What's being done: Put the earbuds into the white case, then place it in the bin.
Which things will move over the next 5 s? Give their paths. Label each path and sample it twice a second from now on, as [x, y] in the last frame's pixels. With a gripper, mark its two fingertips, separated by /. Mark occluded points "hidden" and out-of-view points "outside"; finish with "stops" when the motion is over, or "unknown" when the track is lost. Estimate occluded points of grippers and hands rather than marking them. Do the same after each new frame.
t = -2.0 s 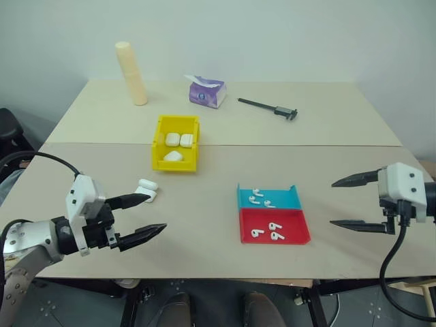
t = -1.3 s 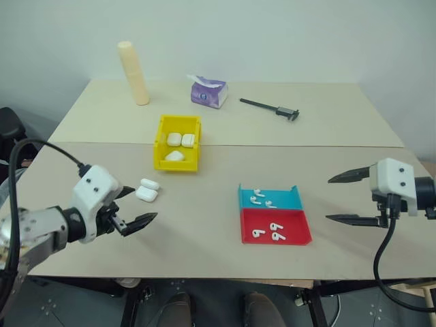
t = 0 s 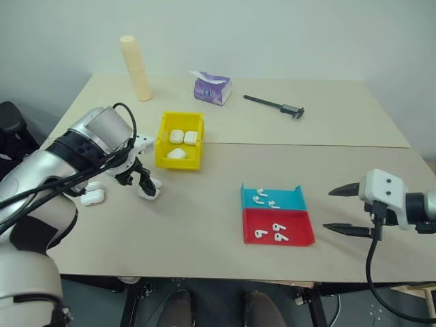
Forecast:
white earbud charging case: [149, 189] [149, 189] [149, 189] [149, 186] [154, 182] stops
left gripper: [142, 183]/[153, 196] [141, 189]/[154, 201] [142, 189]/[155, 202] [142, 189]/[151, 199] [144, 182]/[155, 192] [147, 174]/[160, 183] [145, 177]/[168, 183] [144, 186]/[173, 185] [144, 186]/[172, 185] [144, 185]/[171, 184] [145, 186]/[168, 185]
right gripper: [328, 194]/[322, 225] [329, 198]/[322, 230] [332, 200]/[324, 231] [331, 200]/[324, 232] [331, 198]/[323, 230] [330, 195]/[322, 227] [328, 195]/[321, 227] [327, 199]/[320, 229] [326, 201]/[319, 232] [326, 204]/[318, 234] [327, 206]/[320, 237]

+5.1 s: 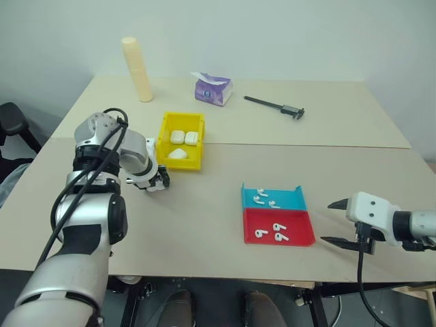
white earbud charging case: [156, 181] [165, 171] [198, 143] [216, 167] [217, 206] [219, 204] [221, 204] stops
left gripper: [145, 186]/[168, 185] [154, 173]/[176, 176] [190, 137]/[209, 156] [209, 162]/[229, 184] [211, 195]/[228, 222] [214, 192]/[231, 219] [216, 192]/[232, 219] stops
right gripper: [327, 206]/[320, 237] [328, 202]/[321, 233] [328, 182]/[320, 216] [307, 178]/[307, 215] [281, 207]/[290, 241] [278, 223]/[281, 244] [279, 229]/[280, 245] [280, 230]/[281, 244] [280, 232]/[281, 242] stops

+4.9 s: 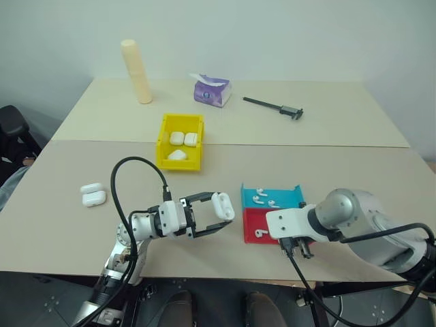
white earbud charging case: [223, 206] [223, 206] [226, 203] [229, 200] [230, 200] [231, 203] [196, 204] [189, 215] [192, 217] stops
white earbud: hidden [281, 233] [263, 214] [246, 195] [234, 186] [234, 195] [199, 197] [192, 207] [194, 209] stops
left gripper: [218, 195]/[233, 221] [219, 195]/[234, 221] [221, 191]/[237, 221] [223, 186]/[241, 221] [224, 185]/[243, 222] [225, 188]/[242, 225] [191, 192]/[204, 222] [185, 203]/[198, 231] [188, 205]/[201, 233] stops
right gripper: [281, 234]/[281, 240] [280, 230]/[281, 236] [261, 210]/[261, 219] [243, 189]/[241, 201] [231, 177]/[229, 194] [233, 174]/[232, 205] [259, 154]/[258, 178] [262, 178]/[259, 191] [258, 185]/[257, 195] [258, 188]/[258, 197] [258, 189]/[258, 196]

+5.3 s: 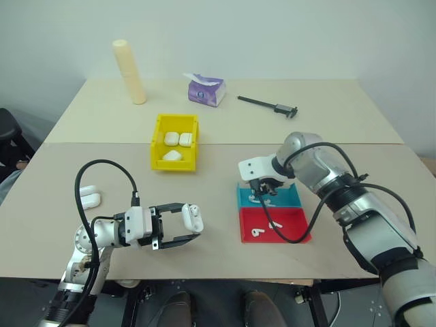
white earbud charging case: [192, 218] [193, 219] [193, 219] [195, 220] [206, 195] [225, 183] [235, 181] [236, 183] [240, 187] [246, 188] [249, 184]
white earbud: [194, 211] [196, 211] [196, 212] [197, 213] [208, 186] [227, 173] [237, 172] [239, 173] [242, 178] [248, 179] [253, 176]
white earbud: [258, 192] [258, 192] [258, 192] [258, 192] [263, 148] [263, 146] [252, 168] [243, 183] [246, 189] [248, 193] hidden
left gripper: [189, 206]/[201, 234] [190, 207]/[202, 235] [190, 208]/[202, 235] [191, 208]/[203, 236] [199, 184]/[218, 212] [217, 172]/[238, 202] [228, 170]/[248, 202] [229, 171]/[248, 203] [234, 176]/[249, 206] [240, 177]/[254, 205] [244, 173]/[257, 201]
right gripper: [258, 189]/[258, 196] [258, 189]/[258, 196] [258, 189]/[258, 196] [258, 189]/[258, 196] [262, 145]/[260, 154] [261, 142]/[257, 152] [250, 163]/[247, 174] [240, 175]/[237, 186] [240, 172]/[239, 178] [236, 178]/[235, 181] [233, 187]/[233, 190]

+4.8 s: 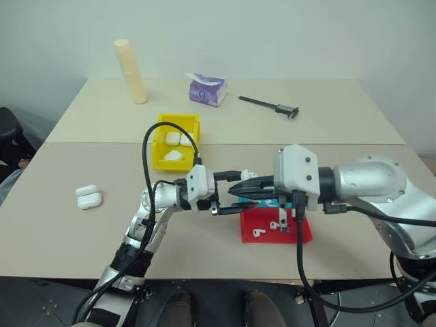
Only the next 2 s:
white earbud charging case: [250, 185] [248, 183] [210, 121] [186, 139] [185, 152]
left gripper: [245, 174]/[260, 203] [243, 170]/[253, 198] [202, 113]/[219, 131] [181, 129]/[199, 137] [189, 125]/[209, 148]
right gripper: [229, 189]/[228, 192] [240, 184]/[239, 187] [253, 163]/[253, 165] [258, 169]/[258, 172] [267, 176]/[267, 179]

